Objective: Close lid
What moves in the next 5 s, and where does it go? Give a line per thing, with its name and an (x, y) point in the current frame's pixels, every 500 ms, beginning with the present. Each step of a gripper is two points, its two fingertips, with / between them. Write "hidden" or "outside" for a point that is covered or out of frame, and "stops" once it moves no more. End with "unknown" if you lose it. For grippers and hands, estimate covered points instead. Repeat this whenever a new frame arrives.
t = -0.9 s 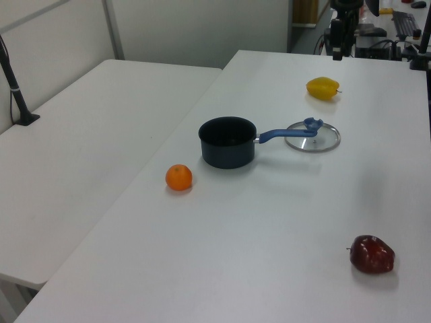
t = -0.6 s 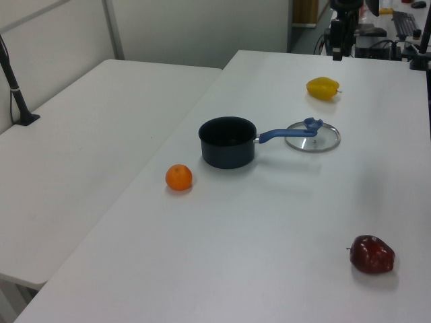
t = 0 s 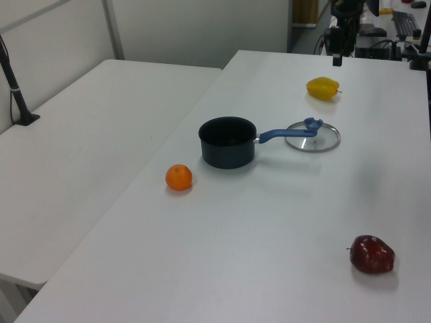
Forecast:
glass lid with blue knob: (312, 135) (312, 135) (312, 135) (312, 135) (312, 135) (310, 129) (302, 109) (271, 103) (240, 105) (228, 122) (228, 126)
gripper: (348, 52)/(337, 65) (347, 71)/(337, 84) (341, 102)/(331, 116) (325, 118)/(314, 131) (316, 122)/(306, 134) (312, 120)/(305, 128) (308, 94)/(299, 101) (272, 76)/(264, 84) (240, 92)/(233, 100) (229, 110)/(223, 120) (228, 114)/(222, 123)

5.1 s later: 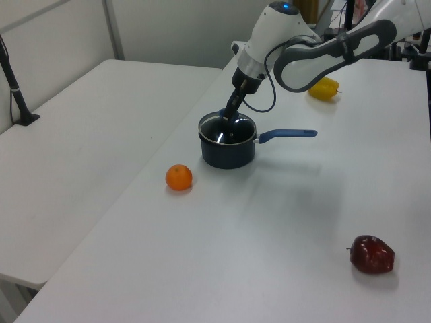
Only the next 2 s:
gripper: (228, 114)/(222, 123) (232, 114)/(223, 129) (234, 101)/(224, 116) (292, 75)/(283, 90) (346, 49)/(337, 64)

